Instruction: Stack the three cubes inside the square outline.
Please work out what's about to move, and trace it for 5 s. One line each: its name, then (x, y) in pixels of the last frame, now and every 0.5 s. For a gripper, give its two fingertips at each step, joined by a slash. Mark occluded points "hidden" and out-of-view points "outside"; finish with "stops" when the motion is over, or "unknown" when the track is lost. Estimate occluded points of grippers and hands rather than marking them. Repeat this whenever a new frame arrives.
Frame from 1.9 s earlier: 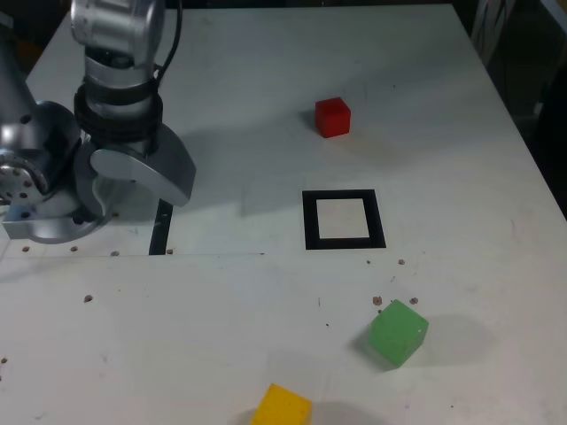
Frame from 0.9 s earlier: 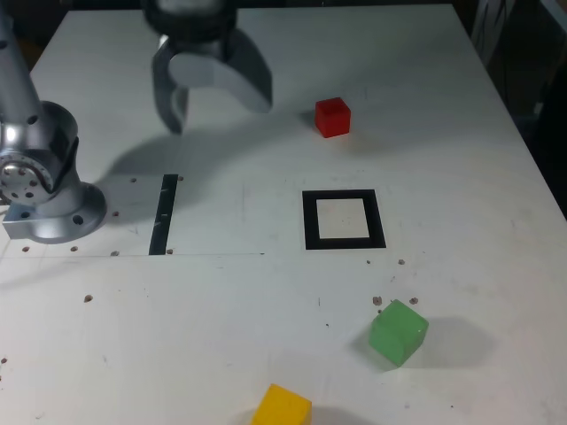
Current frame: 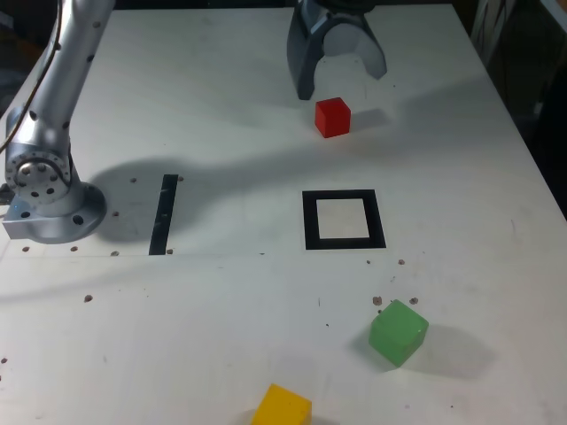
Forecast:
red cube: (332, 118) (332, 118) (332, 118) (332, 118) (333, 104) (344, 179) (343, 188) (342, 197) (342, 205) stops
gripper: (364, 92)/(304, 90) (348, 127)/(297, 122) (340, 128)/(306, 126) (340, 132)/(317, 132) (343, 118)/(316, 116) (354, 194)/(325, 189) (344, 214)/(315, 209) (367, 220)/(322, 213) (378, 213)/(308, 199) (362, 239)/(273, 204) outside/(213, 367)

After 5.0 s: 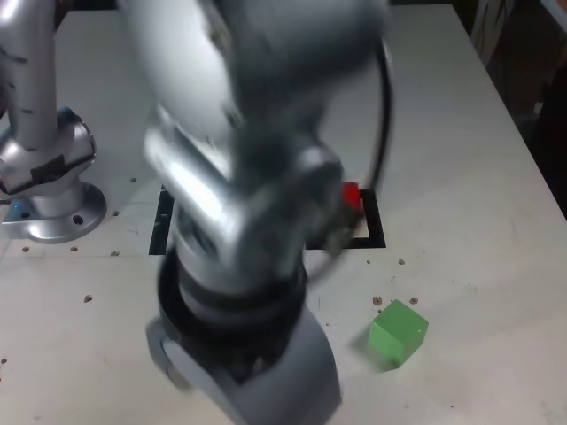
red cube: (342, 205) hidden hidden hidden hidden hidden (320, 144) stops
yellow cube: hidden hidden hidden hidden hidden hidden (276, 116) (303, 130) (323, 134) (337, 144) (357, 165)
gripper: outside/(213, 367) outside/(215, 404) outside outside (269, 407)/(252, 397) (263, 248)/(247, 241) (262, 138)/(246, 135) (307, 167)/(293, 165) (323, 156)/(309, 155) (329, 158)/(315, 157) (351, 183)/(337, 182)

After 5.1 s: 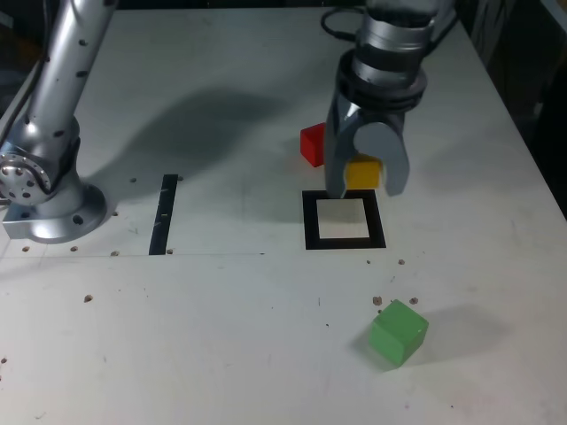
red cube: (320, 144) (320, 144) (320, 144) (320, 144) (320, 144) (320, 144) (320, 144) (320, 145) (320, 147) (324, 154) (328, 200)
yellow cube: (361, 169) (386, 193) (391, 215) stops
gripper: (359, 189)/(345, 188) (391, 215)/(369, 213) (430, 232)/(365, 222) (430, 195)/(351, 183) (341, 123)/(273, 124) (334, 146)/(276, 154) (341, 156)/(292, 163) (313, 156)/(296, 159) (315, 153)/(303, 154) (325, 157)/(310, 157) (327, 219)/(312, 219)

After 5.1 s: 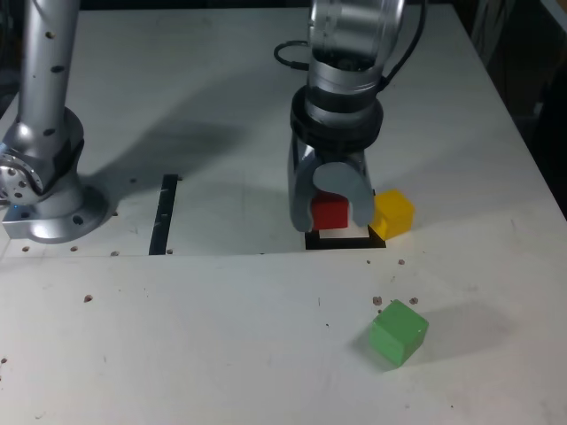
red cube: (329, 207) (336, 209) (340, 210) stops
yellow cube: (390, 214) (396, 214) (402, 213) (404, 213) (405, 213) (408, 213) stops
gripper: (330, 219)/(315, 219) (341, 225)/(326, 225) (339, 220)/(324, 220) (353, 223)/(326, 223) (376, 224)/(321, 221) (375, 195)/(304, 194) (439, 128)/(359, 134) (450, 176)/(374, 174) (451, 205)/(381, 199) (432, 224)/(382, 218) (419, 227)/(386, 223)

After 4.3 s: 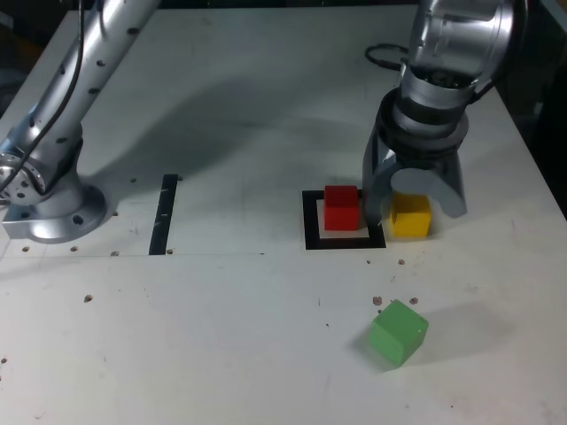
yellow cube: (410, 213) (410, 212) (410, 210) (398, 203) (366, 187) (335, 172) (337, 181) (339, 186) (341, 185) (341, 185) hidden
gripper: (441, 218)/(379, 211) (422, 225)/(385, 221) (417, 226)/(392, 223) (411, 186)/(386, 184) (348, 175)/(321, 170) (344, 184)/(320, 180) (349, 196)/(325, 193) (361, 201)/(325, 197) (389, 205)/(316, 196) (405, 183)/(319, 176) (428, 301)/(330, 244)

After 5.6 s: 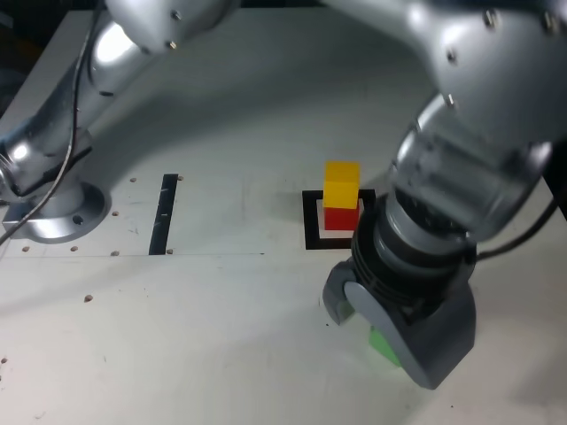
green cube: (399, 333) (399, 333) (397, 333) (391, 309) (367, 195) (332, 112) (340, 134) (342, 152) (338, 160) (340, 163) (344, 162)
gripper: (433, 379)/(361, 311) (409, 380)/(366, 336) (392, 362)/(370, 339) (384, 348)/(372, 336) (373, 216)/(357, 208) (325, 132)/(310, 128) (335, 164)/(320, 161) (335, 174)/(320, 170) (333, 184)/(318, 180) (367, 197)/(314, 182) (393, 193)/(314, 171)

